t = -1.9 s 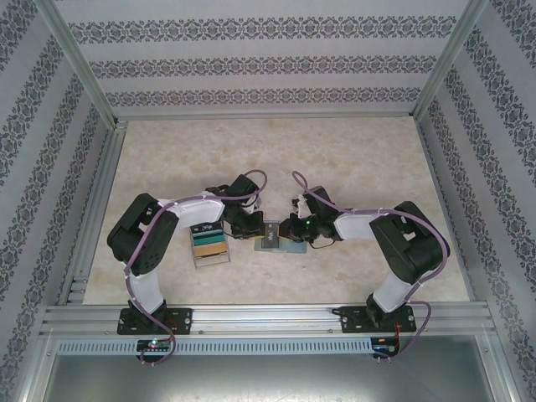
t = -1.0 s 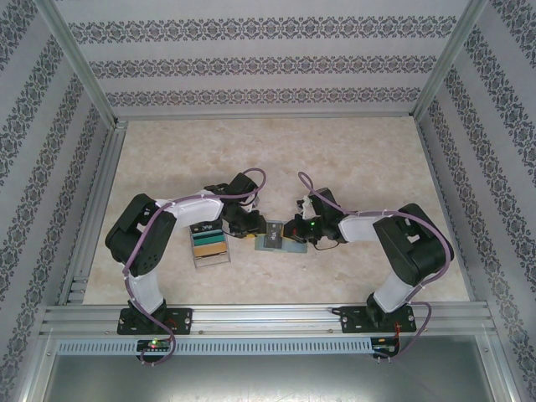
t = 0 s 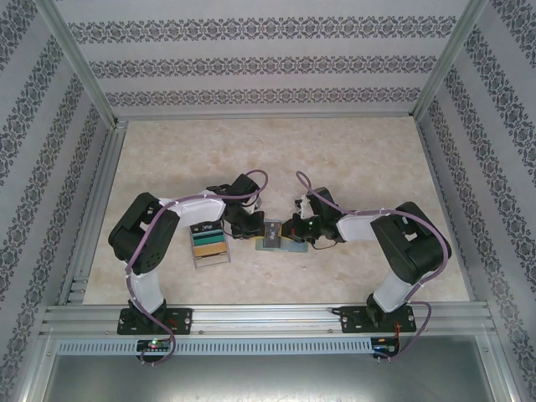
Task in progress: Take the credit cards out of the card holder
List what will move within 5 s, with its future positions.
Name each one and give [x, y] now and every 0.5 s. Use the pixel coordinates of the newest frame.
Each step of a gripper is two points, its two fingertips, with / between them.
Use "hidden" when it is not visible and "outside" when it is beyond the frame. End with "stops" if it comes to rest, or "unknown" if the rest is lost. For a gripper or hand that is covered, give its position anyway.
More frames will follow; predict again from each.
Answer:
black VIP card: [272, 235] [279, 234] [291, 232] [291, 222] [287, 210] [283, 202] [247, 204] [217, 222] hidden hidden hidden
robot's left gripper: [264, 237]/[264, 237] [263, 237]/[264, 237] [263, 235]/[266, 234] [268, 210]/[278, 205] [277, 205]/[283, 200] [280, 200]/[280, 200] [250, 203]/[250, 203] [207, 215]/[207, 215] [202, 227]/[202, 228] [206, 228]/[206, 228] [203, 220]/[205, 229]
robot's right gripper: [278, 233]/[279, 233] [286, 229]/[287, 230] [298, 229]/[298, 229] [301, 212]/[302, 213] [293, 198]/[294, 198] [291, 199]/[293, 202] [288, 198]/[303, 207] [286, 200]/[303, 206] [285, 200]/[303, 206] [285, 203]/[303, 209] [284, 205]/[302, 211]

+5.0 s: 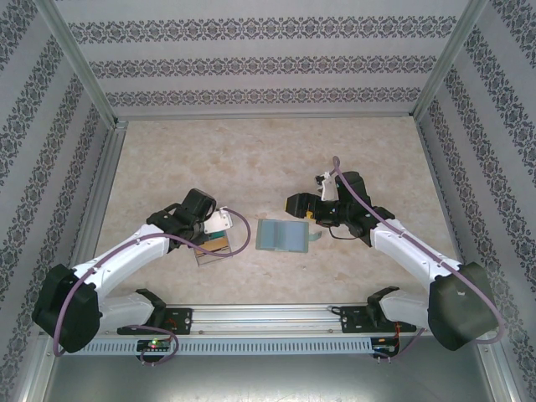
robot's left gripper: [203, 220]/[205, 228] [200, 208]/[205, 218] [201, 185]/[227, 204] [237, 213]/[249, 211] [256, 236]/[265, 234] [260, 237]/[269, 236] [264, 238]/[273, 236] [274, 239]/[284, 237] [289, 228]/[299, 225] [276, 224]/[287, 222] [255, 232]/[266, 229]
robot's right gripper: [284, 205]/[302, 210] [282, 206]/[300, 212] [283, 213]/[304, 218] [299, 231]/[305, 232] [303, 238]/[308, 238] [301, 237]/[306, 238] stops

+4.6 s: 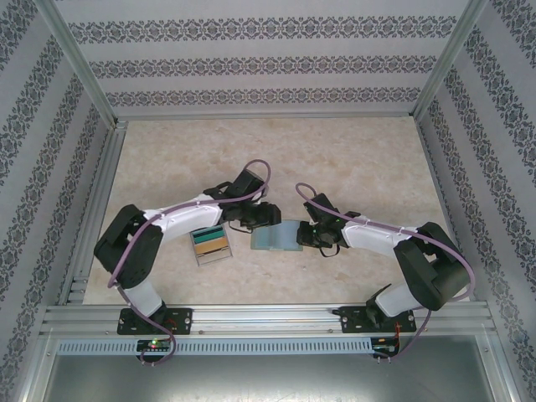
robot's left gripper: [268, 224]/[280, 221] [255, 233]/[266, 231] [257, 236]/[268, 233] [261, 236]/[272, 233] [257, 234]/[271, 231] [257, 233]/[270, 230] [258, 235]/[271, 233] [265, 235]/[278, 231] [264, 231]/[277, 227] [261, 230]/[274, 227] [260, 232]/[273, 229]

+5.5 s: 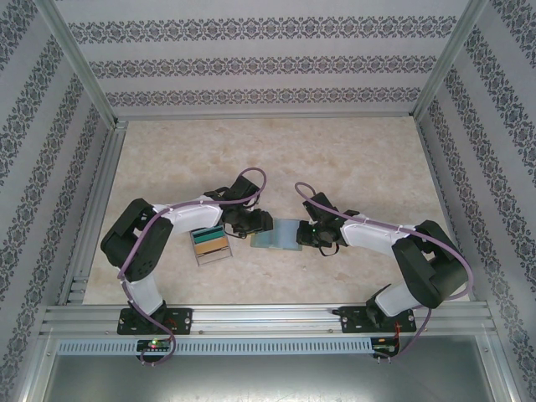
robot's left gripper: [258, 232]/[271, 229] [259, 235]/[271, 232] [263, 235]/[278, 231] [266, 234]/[281, 230] [268, 232]/[284, 228] [267, 230]/[288, 225] [266, 229]/[289, 224] [265, 227]/[286, 223] [267, 228]/[267, 228] [266, 233]/[266, 233] [266, 233]/[266, 232]
robot's right gripper: [298, 237]/[302, 237] [298, 237]/[302, 237] [298, 237]/[301, 237] [298, 237]/[301, 237] [298, 237]/[301, 237] [297, 236]/[302, 237] [294, 234]/[305, 236] [308, 229]/[317, 231] [287, 232]/[290, 232] [280, 232]/[283, 233] [278, 227]/[282, 229]

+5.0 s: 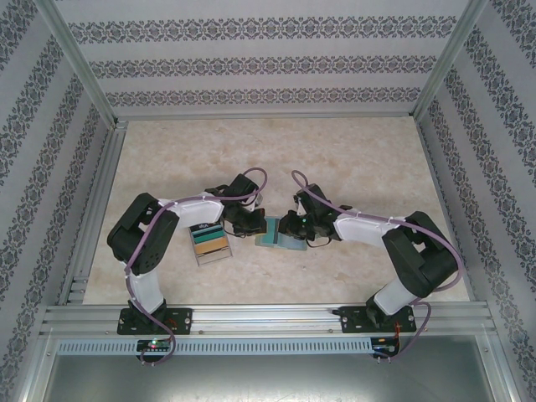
teal card with black stripe: [271, 231] [270, 231] [271, 231] [275, 231] [280, 231] [286, 231] [283, 219] [280, 207] [279, 205] [264, 208] [222, 218]
robot's left gripper: [266, 233]/[266, 233] [262, 230]/[262, 230] [262, 234]/[263, 233] [262, 234]/[263, 234] [263, 234]/[263, 234] [263, 233]/[263, 233] [263, 220]/[276, 215] [271, 210]/[278, 204] [275, 203]/[275, 203] [261, 205]/[261, 205] [220, 220]/[220, 220]
robot's right gripper: [278, 228]/[282, 229] [277, 228]/[280, 230] [279, 231]/[279, 231] [286, 231]/[286, 232] [283, 231]/[287, 232] [293, 229]/[293, 229] [297, 221]/[298, 221] [287, 205]/[288, 205] [285, 205]/[288, 207] [282, 206]/[299, 215] [280, 207]/[299, 212]

